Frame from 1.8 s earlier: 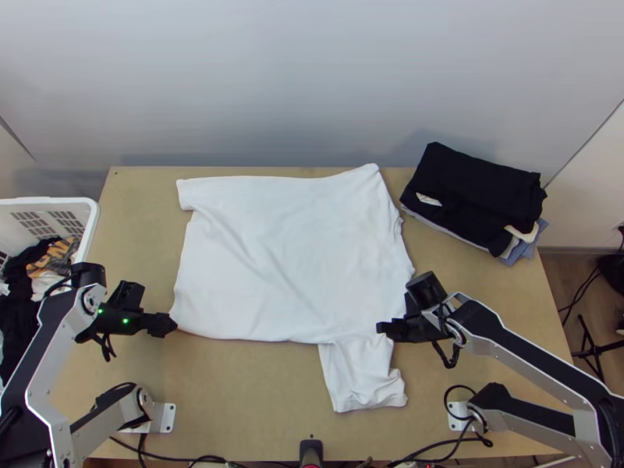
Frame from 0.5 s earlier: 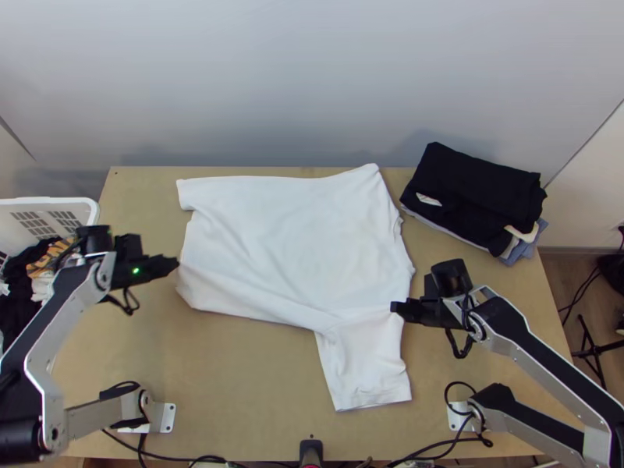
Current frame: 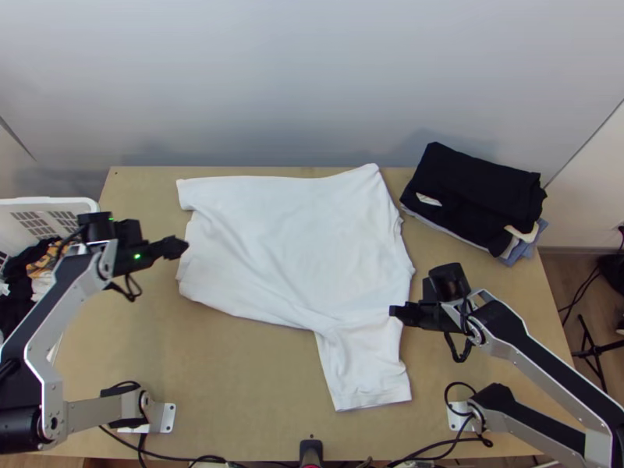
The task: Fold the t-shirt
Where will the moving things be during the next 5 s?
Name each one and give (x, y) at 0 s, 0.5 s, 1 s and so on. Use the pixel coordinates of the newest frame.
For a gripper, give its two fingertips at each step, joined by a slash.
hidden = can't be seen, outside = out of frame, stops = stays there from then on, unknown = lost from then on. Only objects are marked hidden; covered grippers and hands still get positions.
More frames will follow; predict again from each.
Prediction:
white t-shirt: (306, 264) (306, 264) (306, 264) (306, 264) (306, 251) (306, 234) (296, 185) (303, 190) (310, 290) (320, 268) (324, 154)
robot's left gripper: (164, 254)/(188, 248) (175, 283)/(184, 280) (180, 282)/(189, 278) (181, 285)/(190, 282) (188, 268)/(188, 268) (165, 212)/(165, 212) (134, 143)/(134, 143) outside outside outside (23, 109)/(23, 109)
robot's right gripper: (395, 315)/(396, 315) (394, 313)/(394, 314) (395, 313)/(395, 313) (394, 311)/(394, 311) (399, 302)/(400, 302) (407, 245)/(407, 245) (432, 127)/(432, 127) (566, 150)/(566, 150) outside outside (573, 26)/(573, 26)

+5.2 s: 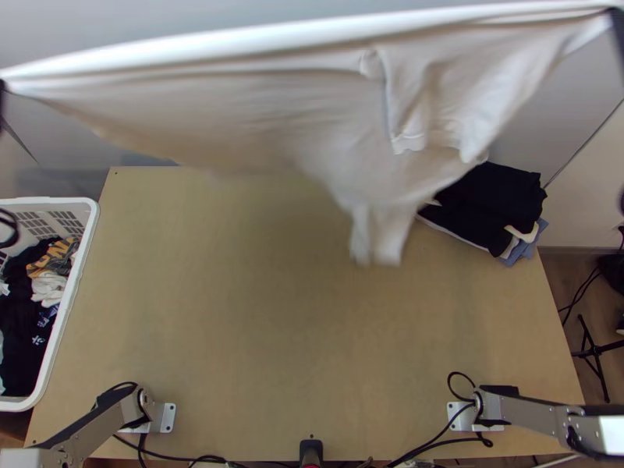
white t-shirt: (330, 107) (331, 195) (315, 345) (307, 319) (310, 306) (309, 298) (309, 300) (309, 303) (309, 307) (309, 313) (310, 315)
robot's left gripper: outside outside outside (115, 232)/(115, 232) (148, 214)/(148, 214) (166, 193)/(166, 193) (177, 197)/(177, 197) (178, 206)/(178, 206) (177, 217)/(177, 217) (175, 235)/(175, 235) (179, 252)/(180, 251)
robot's right gripper: outside outside outside (465, 209)/(465, 209) (428, 200)/(428, 200) (401, 183)/(401, 183) (390, 188)/(390, 188) (397, 196)/(397, 197) (396, 218)/(396, 218) (402, 235)/(402, 235) (407, 245)/(408, 245)

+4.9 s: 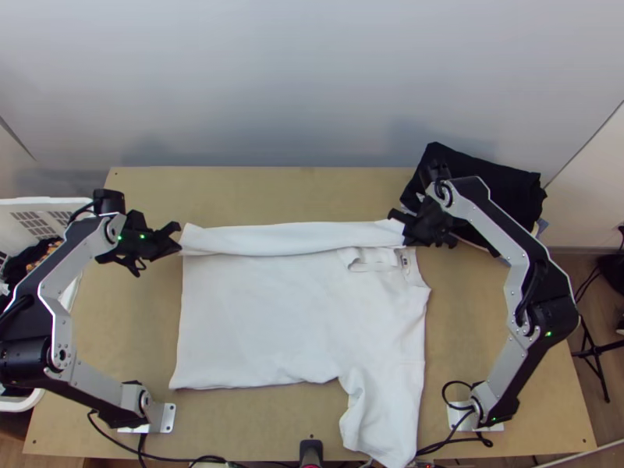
robot's left gripper: (179, 250)/(179, 250) (166, 259)/(183, 250) (167, 280)/(182, 277) (162, 317)/(178, 320) (156, 335)/(172, 341) (157, 336)/(172, 343) (155, 337)/(170, 345) (151, 354)/(162, 362) (161, 376)/(170, 384) (167, 383)/(176, 392) (164, 385)/(172, 394)
robot's right gripper: (405, 244)/(405, 244) (409, 243)/(427, 251) (399, 297)/(427, 307) (409, 359)/(438, 369) (414, 378)/(434, 383) (412, 390)/(428, 392) (411, 392)/(417, 392) (411, 390)/(411, 390) (410, 388)/(410, 388) stops

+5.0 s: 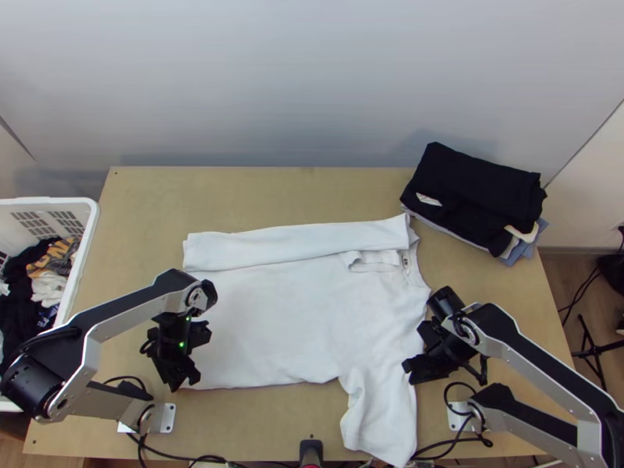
white t-shirt: (310, 316) (310, 315) (310, 313) (311, 311) (312, 303) (312, 289) (308, 276) (305, 271) (304, 268) stops
robot's left gripper: (164, 385)/(172, 394) (176, 390)/(176, 390) (165, 382)/(165, 382) (160, 373)/(160, 373) (157, 358)/(157, 358) (165, 334)/(165, 334) (168, 304)/(168, 304) (169, 270)/(169, 270) (171, 257)/(171, 257) (173, 257)/(173, 257) (182, 260)/(182, 260)
robot's right gripper: (409, 384)/(409, 384) (409, 379)/(409, 379) (411, 376)/(411, 376) (413, 358)/(413, 358) (419, 340)/(419, 340) (431, 306)/(431, 306) (429, 267)/(429, 267) (418, 234)/(418, 234) (402, 220)/(402, 220) (394, 219)/(394, 219) (394, 216)/(394, 216)

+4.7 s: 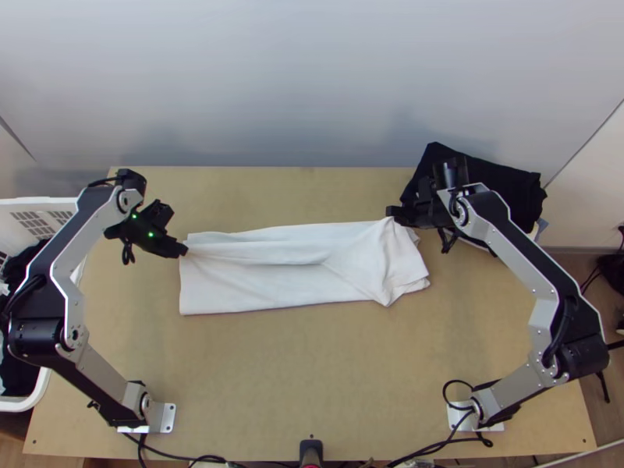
white t-shirt: (301, 265) (301, 265) (301, 264) (301, 263) (301, 263) (301, 263) (301, 263) (289, 263) (257, 262) (246, 260) (265, 258)
robot's left gripper: (176, 259)/(176, 259) (187, 258)/(187, 258) (190, 256)/(190, 256) (169, 247)/(191, 253) (163, 263)/(180, 257) (161, 279)/(176, 270) (174, 279)/(191, 270) (208, 275)/(226, 268) (196, 262)/(197, 262) (131, 250)/(132, 250) (217, 230)/(219, 230)
robot's right gripper: (394, 218)/(394, 218) (391, 216)/(391, 216) (388, 211)/(389, 211) (385, 196)/(415, 198) (391, 178)/(417, 196) (397, 176)/(412, 206) (406, 166)/(419, 197) (412, 161)/(424, 193) (418, 161)/(430, 193) (418, 166)/(431, 197) (423, 168)/(435, 199)

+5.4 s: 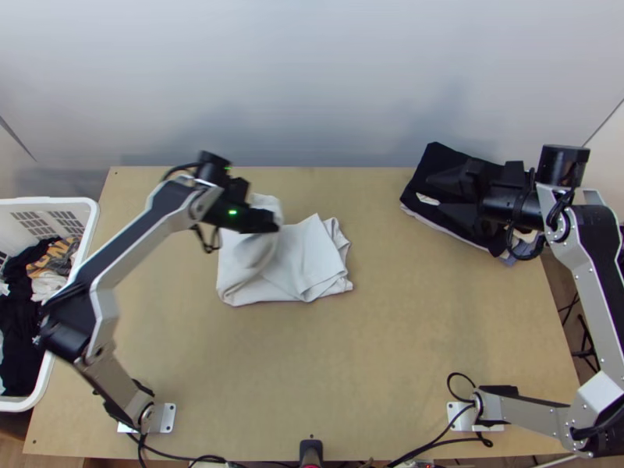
white t-shirt: (281, 255) (288, 257) (296, 259) (297, 259) (297, 259) (294, 259) (332, 220) (410, 152) (441, 133) (445, 130) (450, 138)
robot's left gripper: (279, 233)/(280, 232) (330, 248)/(339, 249) (341, 213)/(367, 218) (272, 190)/(299, 194) (238, 188)/(266, 192) (218, 189)/(248, 192) (203, 192)/(233, 194) (195, 192)/(226, 196) (194, 187)/(224, 192) (192, 185)/(222, 190) (197, 182)/(227, 187)
robot's right gripper: (425, 177)/(437, 207) (422, 190)/(435, 219) (386, 224)/(405, 247) (347, 249)/(365, 266) (334, 254)/(354, 268) (302, 254)/(323, 265) (329, 205)/(330, 206) (429, 117)/(430, 119) (455, 101)/(455, 103) (455, 101)/(455, 104) (465, 114)/(466, 116)

